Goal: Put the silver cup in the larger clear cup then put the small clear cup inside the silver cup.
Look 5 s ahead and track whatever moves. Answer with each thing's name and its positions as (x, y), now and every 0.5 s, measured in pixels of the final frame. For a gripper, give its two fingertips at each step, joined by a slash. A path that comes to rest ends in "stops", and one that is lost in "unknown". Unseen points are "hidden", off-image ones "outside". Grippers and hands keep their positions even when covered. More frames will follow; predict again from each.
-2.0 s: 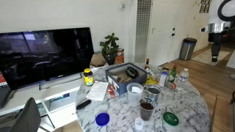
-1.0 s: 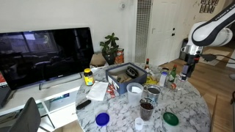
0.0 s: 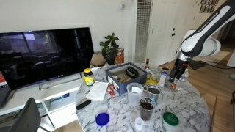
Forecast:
silver cup: (153, 95) (153, 95) (153, 95) (153, 95) (153, 94) (155, 94) (155, 89) (150, 80) (145, 76) (142, 77) (139, 82)
gripper: (177, 79)/(171, 82) (170, 85)/(163, 87) (167, 84)/(160, 86) (164, 87)/(157, 89) (162, 92)/(157, 94) (159, 93)/(158, 93) (159, 89)/(158, 89) (152, 78)/(152, 78) (147, 75)/(147, 75) (145, 75)/(145, 75) (141, 80)/(141, 80)

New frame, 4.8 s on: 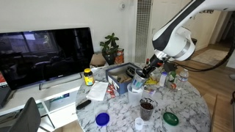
silver cup: (139, 79) (138, 86) (137, 92) (134, 91) stops
gripper: (142, 78)/(142, 78) (140, 83)/(140, 83) (144, 85)/(139, 86) (152, 87)/(145, 89) (153, 87)/(146, 90) (162, 98)/(155, 101) (162, 100)/(155, 102) (162, 101)/(154, 103) (161, 103)/(153, 104) (157, 106)/(155, 106) (156, 106)/(155, 106)

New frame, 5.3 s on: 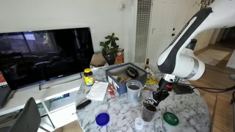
small clear cup with dark contents: (149, 110) (149, 99) (149, 91) (146, 89) (143, 85) (140, 82) (137, 81) (137, 87) (137, 88) (137, 90) (137, 91)
gripper: (156, 106)/(155, 106) (155, 94)/(154, 95) (155, 88)/(154, 88) (150, 81)/(149, 81) (146, 72)/(146, 72) (142, 70)/(142, 70) (143, 77)/(142, 77) (143, 80)/(142, 80) (144, 78)/(138, 78) (146, 73)/(136, 73) (148, 70)/(138, 70)

